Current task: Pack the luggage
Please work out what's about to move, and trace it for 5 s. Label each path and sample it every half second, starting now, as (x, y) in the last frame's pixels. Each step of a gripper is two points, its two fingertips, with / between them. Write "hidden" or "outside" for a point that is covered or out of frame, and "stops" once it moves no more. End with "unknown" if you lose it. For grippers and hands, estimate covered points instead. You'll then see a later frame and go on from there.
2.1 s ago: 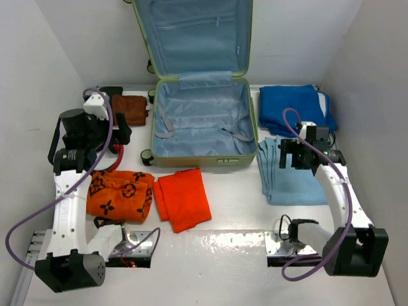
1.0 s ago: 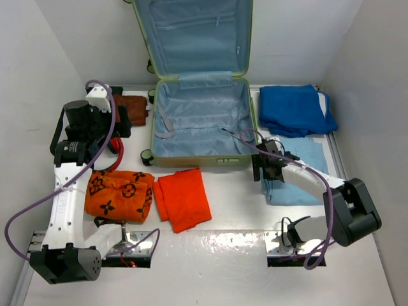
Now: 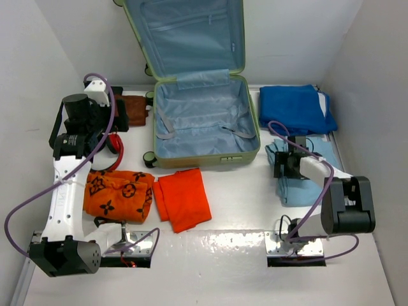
light blue folded garment: (305, 171) (306, 172) (307, 171) (297, 161) (266, 139) (236, 128) (207, 123) (186, 120) stops
robot's left gripper: (102, 116)/(127, 117) (103, 116)/(128, 117) (102, 115)/(128, 117) (102, 115)/(127, 117) (104, 120)/(129, 122) (109, 126)/(132, 127) (116, 128)/(138, 129) (118, 128)/(140, 129) (118, 125)/(139, 126) (114, 122)/(136, 123) (112, 123)/(135, 125)
robot's right gripper: (280, 176)/(302, 178) (272, 177)/(293, 177) (294, 176)/(295, 176) (285, 159)/(288, 160) (256, 126)/(258, 126) (216, 112)/(218, 111) (187, 118)/(189, 118) (169, 115)/(171, 115) (174, 114)/(185, 108) (272, 61)/(296, 60) (266, 115)/(284, 110)

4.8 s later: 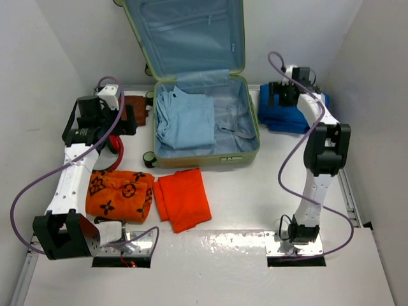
dark blue folded shirt: (296, 109) (299, 110) (303, 111) (305, 112) (305, 112) (302, 113) (272, 115) (253, 115) (233, 115) (223, 119) (216, 120)
robot's left gripper: (113, 122)/(135, 124) (113, 124)/(135, 126) (112, 121)/(135, 123) (113, 119)/(135, 121) (110, 112)/(133, 115) (110, 113)/(133, 115) (113, 118)/(135, 120) (112, 120)/(135, 123) (114, 123)/(136, 124) stops
robot's right gripper: (270, 104)/(289, 103) (267, 120)/(284, 112) (284, 132)/(299, 122) (285, 137)/(298, 123) (292, 126)/(293, 124) (284, 112)/(288, 111) (258, 101)/(261, 100) (227, 103)/(231, 103) (206, 99)/(209, 102) (198, 105)/(201, 108) (199, 95)/(201, 99)

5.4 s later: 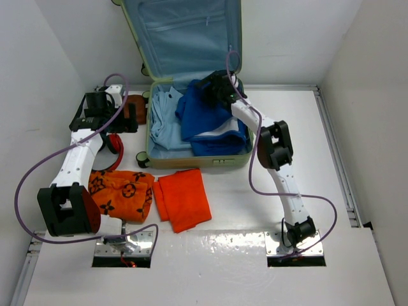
plain red-orange cloth: (182, 200) (182, 200) (182, 200) (182, 200) (182, 200) (182, 200) (185, 201) (192, 205) (199, 208) (206, 203) (216, 170)
robot's left gripper: (115, 125)/(136, 125) (116, 121)/(138, 122) (111, 120)/(134, 121) (104, 120)/(127, 119) (109, 129)/(131, 131) (95, 122)/(121, 123) (93, 125)/(119, 125) (84, 127)/(111, 125) (77, 124)/(105, 122) (80, 124)/(108, 122) (85, 124)/(112, 122)
robot's right gripper: (197, 83)/(204, 95) (211, 81)/(212, 82) (230, 116)/(230, 116) (228, 133)/(231, 132) (230, 139)/(238, 135) (219, 198)/(230, 192) (200, 204)/(219, 196) (187, 193)/(206, 190) (195, 195)/(195, 195) (212, 189)/(212, 189) (226, 158)/(226, 157)

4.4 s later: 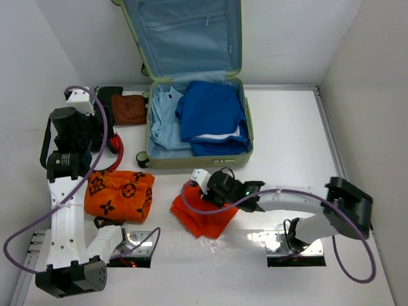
plain red-orange cloth: (204, 211) (213, 178) (221, 151) (221, 150) (220, 147) stops
robot's left gripper: (78, 124)/(106, 122) (85, 124)/(112, 122) (86, 123)/(112, 121) (86, 122)/(113, 120) (89, 123)/(114, 121) (90, 124)/(115, 122) (91, 123)/(116, 121) (90, 120)/(115, 118) (102, 131)/(125, 143) (115, 182)/(122, 206) (128, 168)/(131, 190)
robot's right gripper: (208, 196)/(208, 196) (225, 169)/(225, 168) (219, 135)/(219, 135) (218, 144)/(218, 144) (216, 149)/(216, 149) (213, 143)/(213, 142) (220, 143)/(220, 142) (224, 145)/(218, 137) (227, 133)/(222, 118) (235, 167)/(236, 151) (238, 177)/(241, 161)

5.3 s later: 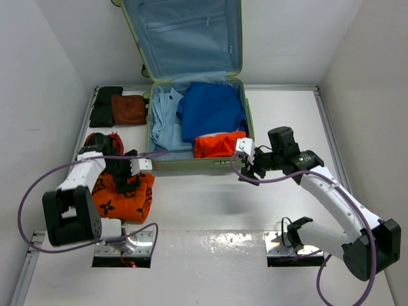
orange towel with black pattern: (119, 196) (119, 194) (122, 182) (141, 143) (178, 143) (181, 142) stops
robot's left gripper: (131, 169)/(133, 189) (135, 184)/(136, 187) (129, 174)/(129, 176) (153, 124)/(153, 127) (194, 132)/(194, 133) (194, 133)/(195, 135) (196, 135)/(197, 136) (198, 133)/(200, 135) (183, 121)/(197, 132) (172, 138)/(173, 138) (175, 152)/(180, 156)
robot's right gripper: (238, 177)/(241, 162) (239, 174)/(241, 161) (242, 175)/(245, 162) (245, 174)/(248, 161) (249, 172)/(253, 160) (252, 173)/(257, 161) (253, 174)/(257, 162) (255, 178)/(260, 165) (255, 177)/(259, 164) (252, 175)/(257, 162) (252, 173)/(256, 160)

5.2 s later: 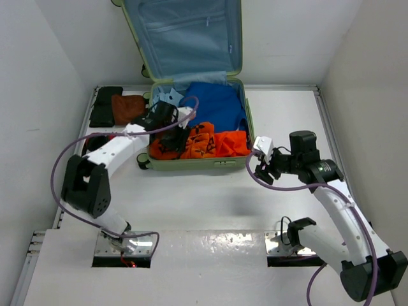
red and black headphones: (104, 153) (104, 153) (104, 153) (104, 153) (104, 153) (100, 148) (93, 138) (86, 88) (185, 76) (203, 97) (205, 97)
robot's left gripper: (176, 142)/(184, 148) (188, 142)/(191, 144) (190, 151)/(198, 157) (146, 99)/(168, 109) (97, 147)/(120, 147) (102, 160)/(121, 165) (111, 163)/(113, 164) (111, 95)/(112, 96) (195, 99)/(195, 100) (209, 116)/(210, 116) (223, 108)/(228, 122)
robot's right gripper: (252, 173)/(257, 160) (252, 174)/(257, 160) (251, 174)/(256, 161) (252, 174)/(256, 160) (251, 173)/(255, 160) (250, 172)/(254, 159) (249, 173)/(254, 160) (255, 163)/(262, 152) (269, 144)/(278, 140) stops

